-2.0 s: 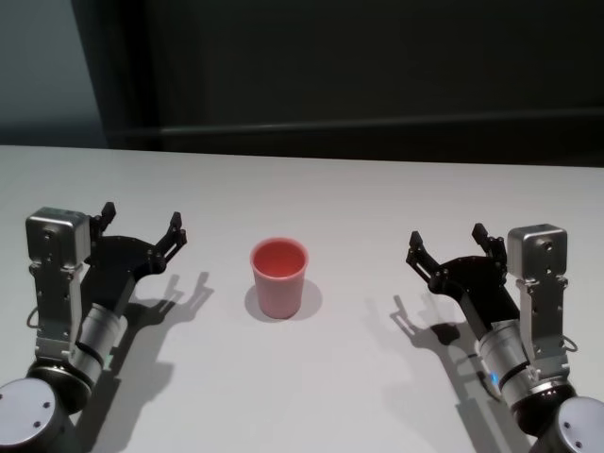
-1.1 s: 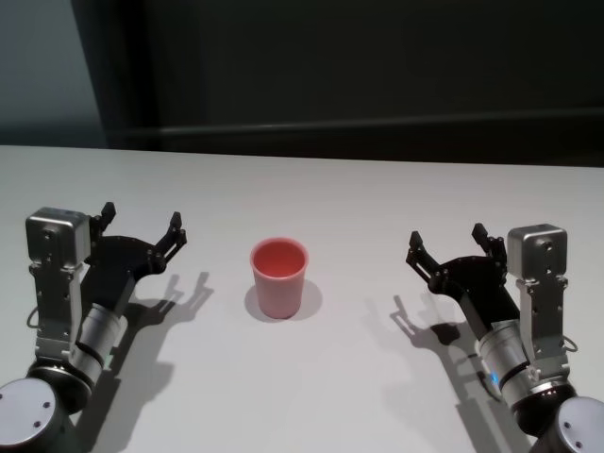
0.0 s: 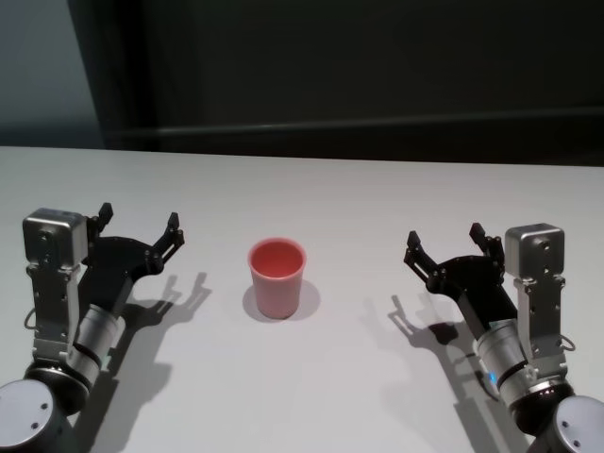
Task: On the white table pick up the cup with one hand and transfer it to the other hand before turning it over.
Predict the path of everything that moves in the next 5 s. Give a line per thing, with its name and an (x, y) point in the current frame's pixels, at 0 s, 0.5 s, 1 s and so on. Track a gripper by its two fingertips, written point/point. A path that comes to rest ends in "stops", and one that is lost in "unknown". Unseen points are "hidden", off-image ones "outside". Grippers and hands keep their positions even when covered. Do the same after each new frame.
robot's left gripper: (111, 207)/(172, 216) (111, 207)/(172, 216) (111, 207)/(172, 216) (111, 207)/(172, 216) (111, 202)/(173, 212) (118, 183)/(180, 200) (131, 167)/(192, 196) (169, 164)/(221, 209) (208, 164)/(245, 224) (234, 170)/(254, 237) (250, 195)/(253, 264)

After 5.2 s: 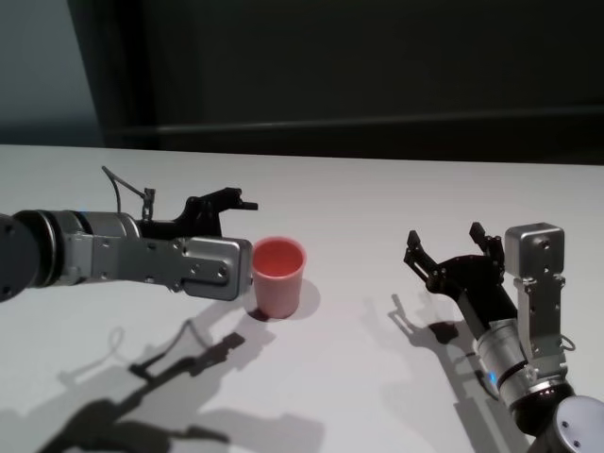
pink plastic cup: (278, 277) (278, 277) (278, 277) (278, 277) (278, 277) (278, 277) (278, 277) (277, 278) (277, 275) (283, 259) (295, 224)
robot's left gripper: (257, 206)/(253, 275) (273, 235)/(254, 299) (282, 247)/(256, 308) (290, 248)/(262, 307) (286, 251)/(257, 307) (282, 257)/(252, 310) (284, 268)/(258, 312) (281, 282)/(267, 307) (276, 290)/(272, 299) (286, 278)/(284, 282) (302, 245)/(301, 250)

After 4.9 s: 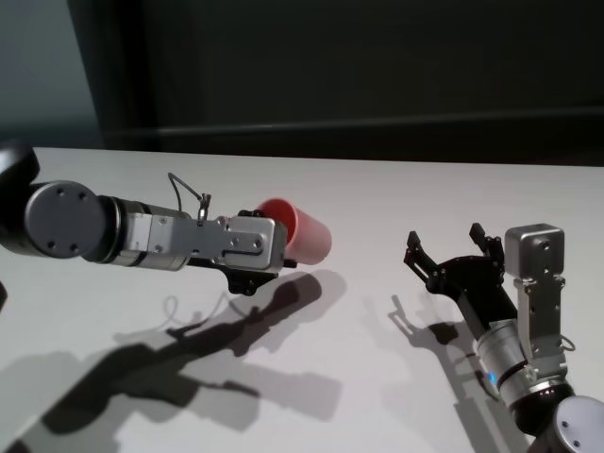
pink plastic cup: (292, 232) (303, 192) (302, 151) (310, 124) (328, 107) (347, 91) (360, 81) stops
robot's left gripper: (299, 253)/(298, 258) (310, 214)/(311, 218) (313, 171)/(315, 175) (311, 131)/(314, 134) (326, 113)/(329, 116) (357, 102)/(360, 105) (375, 92)/(378, 95) stops
robot's right gripper: (415, 232)/(474, 226) (415, 232)/(474, 226) (415, 232)/(474, 226) (415, 232)/(474, 226) (415, 232)/(474, 226) (415, 232)/(474, 226) (415, 232)/(474, 226) (415, 232)/(474, 226) (415, 228)/(475, 222) (430, 207)/(491, 203) (452, 174)/(504, 182)

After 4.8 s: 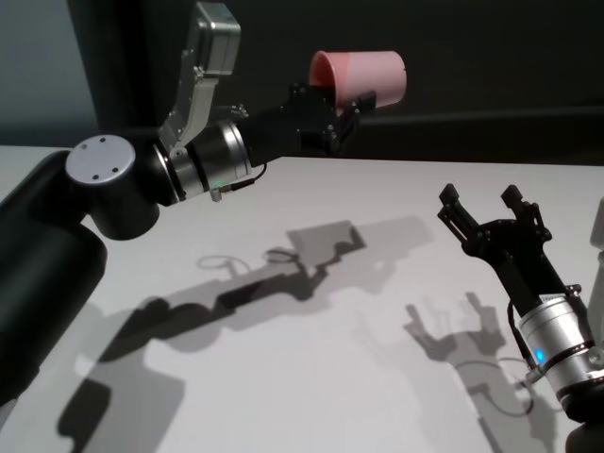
robot's right gripper: (444, 189)/(502, 191) (462, 155)/(504, 170) (476, 131)/(492, 160) (479, 110)/(471, 148) (474, 87)/(454, 127) (460, 77)/(437, 117) (442, 68)/(420, 108) (426, 57)/(404, 98) (414, 51)/(390, 92) (409, 49)/(382, 89) (405, 51)/(377, 90)

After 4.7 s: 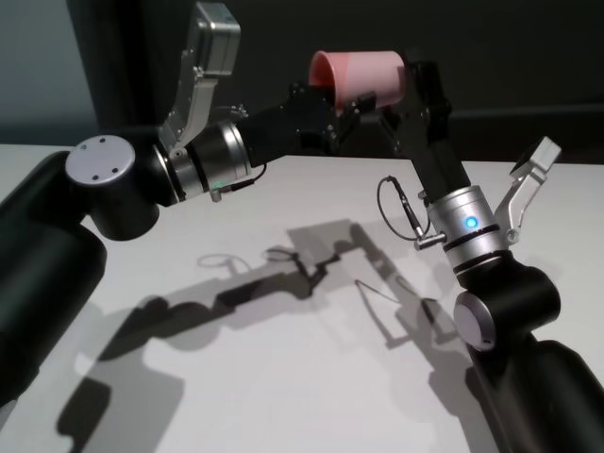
robot's left gripper: (374, 94)/(377, 97) (374, 94)/(377, 97) (374, 94)/(377, 97) (374, 94)/(377, 97) (375, 94)/(377, 97) (375, 93)/(377, 96) (375, 93)/(377, 97) (369, 91)/(377, 100) (332, 88)/(353, 111) (281, 86)/(318, 119) (230, 81)/(280, 113)
robot's right gripper: (407, 50)/(380, 90) (402, 51)/(374, 91) (396, 52)/(368, 92) (391, 51)/(365, 91) (389, 53)/(366, 88) stops

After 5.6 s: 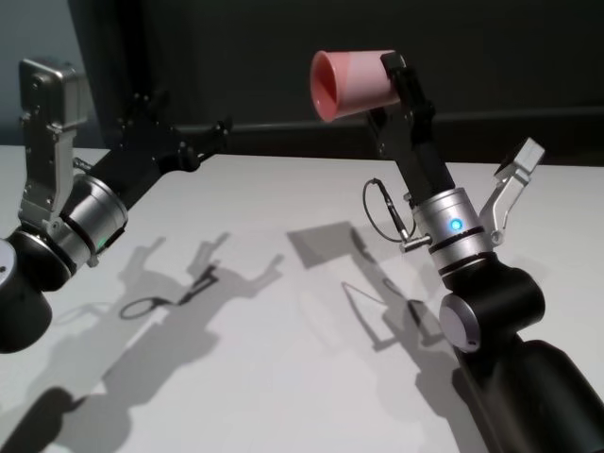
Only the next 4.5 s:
pink plastic cup: (358, 83) (359, 83) (359, 83) (358, 83) (357, 83) (357, 83) (359, 83) (368, 78) (357, 95) (341, 119)
robot's left gripper: (171, 88)/(229, 112) (134, 98)/(197, 117) (113, 120)/(179, 135) (110, 152)/(174, 163) (108, 181)/(171, 189) (109, 194)/(172, 203) stops
robot's right gripper: (387, 56)/(368, 86) (387, 56)/(368, 86) (387, 56)/(368, 86) (387, 56)/(368, 86) (387, 56)/(368, 86) (387, 56)/(368, 86) (388, 55)/(369, 85) (392, 51)/(377, 80) (382, 61)/(378, 89) (350, 88)/(362, 108)

